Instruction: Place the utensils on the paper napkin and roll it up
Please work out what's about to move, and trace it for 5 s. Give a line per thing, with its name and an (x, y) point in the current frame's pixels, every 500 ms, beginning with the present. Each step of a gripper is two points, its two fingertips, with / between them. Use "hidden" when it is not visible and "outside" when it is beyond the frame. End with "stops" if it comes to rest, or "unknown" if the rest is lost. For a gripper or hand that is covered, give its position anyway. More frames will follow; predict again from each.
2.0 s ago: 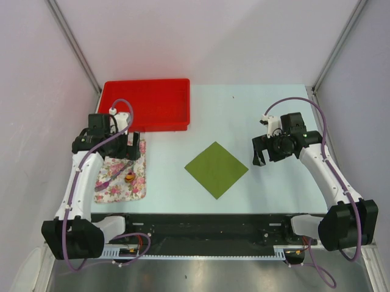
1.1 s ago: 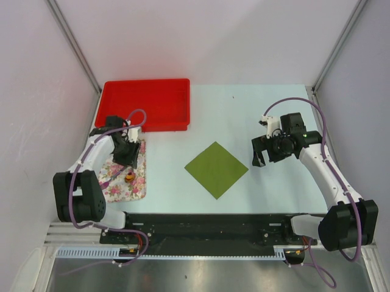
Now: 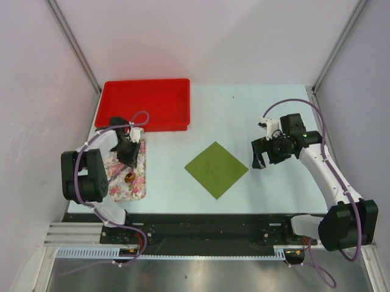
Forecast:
gold iridescent spoon: (133, 162) (133, 162) (137, 155) (160, 163) (187, 177) (196, 171) (201, 159) (207, 130) (211, 116) (193, 121) (187, 121)
robot's left gripper: (133, 166)/(136, 167) (134, 166)/(135, 166) (132, 162)/(132, 162) (161, 160)/(161, 160) (188, 177)/(188, 177) (197, 169)/(197, 169) (202, 161)/(198, 166) (141, 95)/(164, 115) (152, 122)/(159, 121) (172, 123)/(173, 126) (184, 123)/(185, 124)
robot's right gripper: (253, 166)/(270, 159) (254, 166)/(271, 159) (263, 160)/(280, 151) (253, 155)/(265, 142) (223, 172)/(229, 163) (210, 185)/(215, 177) (207, 181)/(207, 181) (209, 141)/(209, 141) (207, 136)/(207, 136) (190, 143)/(190, 143) (185, 142)/(185, 142)

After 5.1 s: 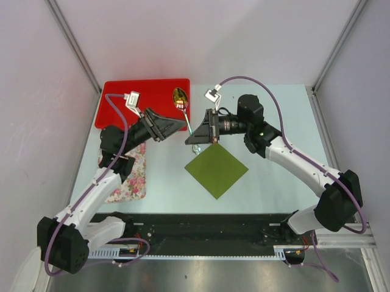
gold iridescent spoon: (186, 120) (187, 120) (188, 120) (199, 127) (202, 128) (204, 129) (213, 142) (218, 155) (217, 156) stops
robot's left gripper: (186, 121)/(186, 122) (189, 116)/(189, 116) (189, 117)/(189, 117) (201, 125)/(201, 125) (204, 127)/(204, 127) (205, 128)/(205, 128) (182, 127)/(193, 120) (149, 115)/(166, 112) (134, 114)/(151, 111) (132, 113)/(148, 108) (132, 113)/(148, 107)
robot's right gripper: (185, 142)/(185, 142) (184, 141)/(184, 141) (196, 116)/(206, 114) (202, 131)/(209, 128) (201, 132)/(206, 130) (203, 134)/(204, 134) (217, 135)/(217, 135) (218, 158)/(218, 158) (216, 161)/(216, 161) (219, 161)/(219, 161) (219, 161)/(220, 161)

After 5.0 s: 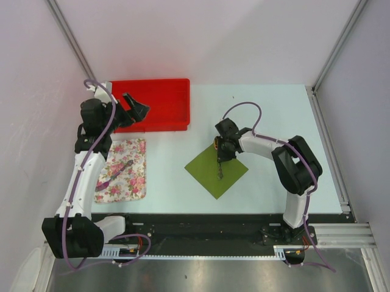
purple iridescent fork: (114, 176) (114, 176) (114, 176) (114, 176) (114, 175) (115, 172) (130, 162) (140, 165) (138, 165) (147, 163) (171, 165)
robot's left gripper: (132, 113)/(148, 107) (127, 115)/(143, 109) (102, 130)/(122, 131) (107, 158)/(120, 167) (115, 166)/(121, 172) (119, 168)/(119, 168) (138, 157)/(138, 157) (137, 153)/(139, 167) (144, 160)/(143, 169) (148, 156)/(148, 156) (178, 161)/(178, 161)
robot's right gripper: (219, 161)/(219, 161) (216, 160)/(221, 160) (209, 145)/(228, 144) (206, 144)/(222, 141) (207, 145)/(221, 144) (207, 145)/(220, 145) (205, 146)/(216, 147) (201, 147)/(211, 150) (202, 147)/(211, 150) (200, 148)/(208, 152) (187, 166)/(192, 167)

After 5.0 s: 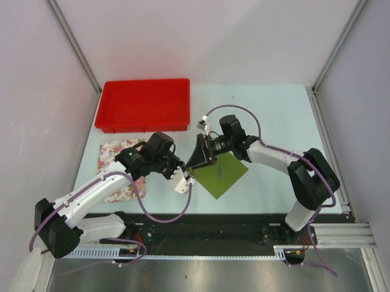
purple iridescent fork: (171, 165) (178, 159) (186, 123) (175, 120) (176, 120) (184, 145) (190, 150) (191, 148) (194, 150) (207, 155) (211, 156)
robot's left gripper: (178, 161)/(178, 161) (186, 151)/(180, 162) (158, 110)/(174, 121) (175, 118)/(179, 116) (177, 115)/(177, 115) (185, 139)/(185, 139) (192, 146)/(192, 146) (193, 143)/(193, 143) (185, 146)/(192, 140) (167, 140)/(176, 133) (168, 140)/(177, 133)
robot's right gripper: (187, 166)/(192, 167) (187, 170)/(187, 170) (194, 144)/(194, 144) (183, 141)/(183, 141) (181, 142)/(181, 144) (187, 141)/(196, 140) (191, 152)/(195, 151) (190, 151)/(192, 151) (195, 153)/(195, 153) (210, 160)/(210, 160) (214, 159)/(214, 159)

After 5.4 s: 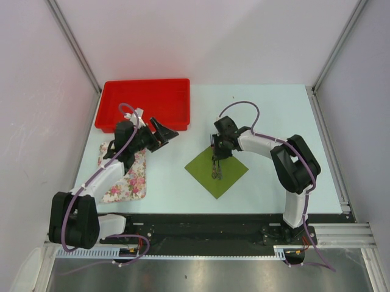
robot's left gripper: (168, 141)/(177, 133) (168, 141)/(177, 134) (164, 131)/(177, 127) (197, 154)/(201, 177) (214, 197)/(211, 204) (219, 194)/(217, 199) (218, 198)/(218, 198) (224, 195)/(224, 195) (222, 183)/(222, 183) (221, 174)/(221, 174) (219, 172)/(219, 172)
robot's right gripper: (214, 159)/(214, 159) (214, 160)/(216, 160) (211, 152)/(218, 153) (218, 143)/(231, 144) (223, 153)/(232, 155) (223, 154)/(232, 157) (223, 154)/(232, 158) (223, 156)/(232, 160) (224, 157)/(233, 161) (229, 168)/(232, 169) (227, 175)/(229, 176)

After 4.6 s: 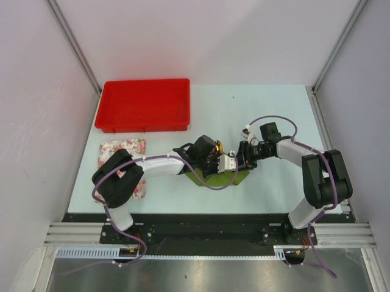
robot's left gripper: (220, 173)/(220, 173) (219, 171)/(219, 171) (218, 168)/(218, 170) (216, 169)/(218, 173) (220, 181)/(222, 182) (213, 183)/(214, 183) (211, 185)/(211, 185) (211, 184)/(211, 184) (210, 184)/(210, 184) (210, 184)/(210, 184) (213, 179)/(213, 179)
robot's right gripper: (229, 168)/(232, 170) (227, 175)/(228, 176) (226, 181)/(227, 182) (226, 182)/(227, 182) (226, 182)/(227, 182) (226, 181)/(227, 182) (227, 181)/(229, 182) (232, 182)/(233, 182) (228, 178)/(229, 178) (224, 180)/(224, 180) (224, 182)/(224, 182)

